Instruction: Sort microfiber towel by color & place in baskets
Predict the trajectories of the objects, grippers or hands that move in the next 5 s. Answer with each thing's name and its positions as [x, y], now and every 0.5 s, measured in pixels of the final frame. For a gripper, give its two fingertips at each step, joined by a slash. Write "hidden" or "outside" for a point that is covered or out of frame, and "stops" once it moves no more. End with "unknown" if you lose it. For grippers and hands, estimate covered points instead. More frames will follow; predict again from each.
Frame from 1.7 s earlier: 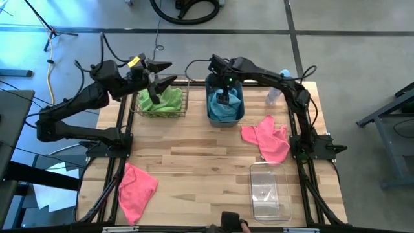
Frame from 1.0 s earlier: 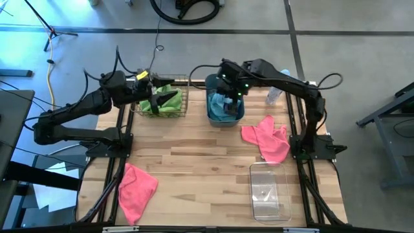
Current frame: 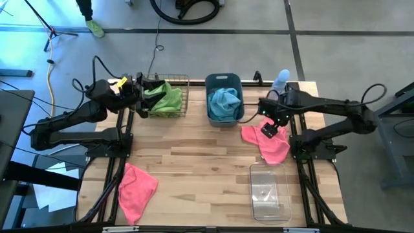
pink microfiber towel: [268, 139] [268, 139] [268, 140] [268, 141] [270, 143] [267, 133] [254, 113] [250, 145] [270, 175] [276, 186] [275, 189]
robot's left gripper: [165, 82]/[166, 92] [165, 79]/[166, 88] [164, 78]/[166, 87] [164, 78]/[166, 87] [164, 78]/[166, 87] [164, 77]/[166, 86] [163, 76]/[166, 85] [163, 76]/[166, 85] [163, 75]/[166, 85] [161, 73]/[164, 83] [161, 72]/[163, 82]
robot's right gripper: [270, 130]/[278, 122] [265, 140]/[275, 133] [265, 140]/[276, 136] [265, 142]/[276, 139] [271, 142]/[272, 142] [271, 137]/[272, 137] [258, 111]/[258, 111] [254, 143]/[254, 143] [277, 177]/[277, 177] [282, 189]/[282, 189] [280, 188]/[280, 188]

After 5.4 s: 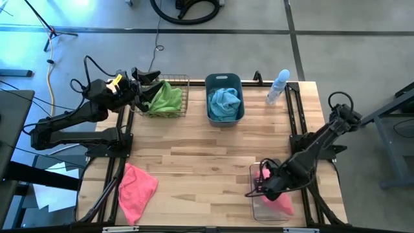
robot's left gripper: [161, 72]/[163, 82] [161, 72]/[163, 82] [161, 72]/[163, 82] [160, 71]/[162, 81] [160, 71]/[162, 81] [160, 72]/[162, 82] [160, 77]/[161, 88] [161, 85]/[159, 95] [187, 117]/[186, 127] [186, 162]/[187, 173] [149, 187]/[148, 201]
robot's right gripper: [272, 189]/[272, 189] [267, 188]/[267, 188] [268, 192]/[269, 192] [266, 192]/[271, 191] [264, 195]/[276, 192] [252, 183]/[260, 182] [223, 148]/[229, 146] [201, 144]/[203, 141] [218, 147]/[217, 141] [228, 152]/[228, 143] [227, 147]/[229, 138]

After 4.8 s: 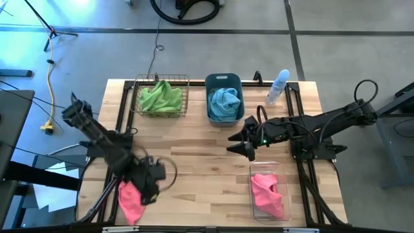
pink microfiber towel: [136, 191] [136, 191] [136, 191] [136, 193] [144, 192] [152, 191] [177, 189] [213, 185] [248, 182] [265, 183] [267, 185]
robot's left gripper: [157, 178]/[158, 190] [141, 191]/[141, 204] [139, 183]/[138, 196] [141, 184]/[140, 196] [141, 189]/[141, 195] [148, 188]/[148, 189] [179, 168]/[179, 168] [210, 161]/[210, 161] [244, 172]/[244, 172] [265, 177]/[265, 177] [267, 181]/[267, 181]
robot's right gripper: [227, 149]/[229, 140] [228, 147]/[230, 138] [228, 146]/[231, 138] [228, 143]/[231, 135] [227, 142]/[232, 134] [228, 143]/[232, 134] [226, 141]/[230, 133] [234, 132]/[234, 123] [239, 128]/[240, 119] [239, 125]/[241, 118] [239, 123]/[242, 115]

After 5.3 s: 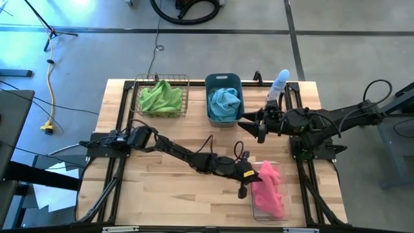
robot's left gripper: [265, 180]/[265, 180] [262, 179]/[262, 180] [262, 175]/[261, 185] [250, 169]/[248, 181] [226, 143]/[227, 154] [215, 134]/[217, 144] [215, 135]/[217, 144] [213, 131]/[214, 141] [211, 127]/[212, 137] [201, 118]/[202, 130] [191, 117]/[192, 128]
robot's right gripper: [239, 123]/[242, 116] [239, 123]/[243, 116] [239, 126]/[242, 119] [253, 136]/[254, 131] [265, 180]/[268, 173] [274, 181]/[274, 180] [271, 183]/[271, 183] [267, 187]/[267, 187] [266, 189]/[266, 189] [268, 187]/[268, 187] [252, 161]/[252, 161]

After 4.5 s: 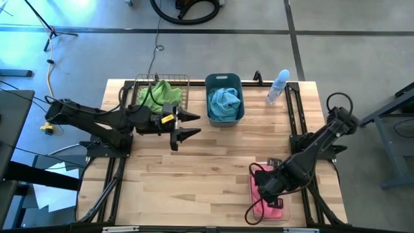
robot's left gripper: [201, 118]/[202, 130] [191, 117]/[192, 128] [178, 114]/[179, 123] [167, 111]/[167, 121] [161, 114]/[160, 122] stops
robot's right gripper: [268, 187]/[268, 187] [252, 161]/[252, 161] [247, 144]/[247, 144] [240, 133]/[240, 133] [238, 131]/[238, 131] [238, 129]/[238, 129] [249, 131]/[249, 131] [264, 130]/[264, 130] [261, 134]/[261, 134] [262, 136]/[262, 136] [259, 137]/[259, 137]

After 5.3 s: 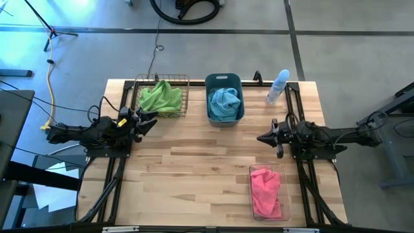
robot's left gripper: [158, 114]/[158, 121] [161, 118]/[161, 125] [162, 120]/[163, 128] stops

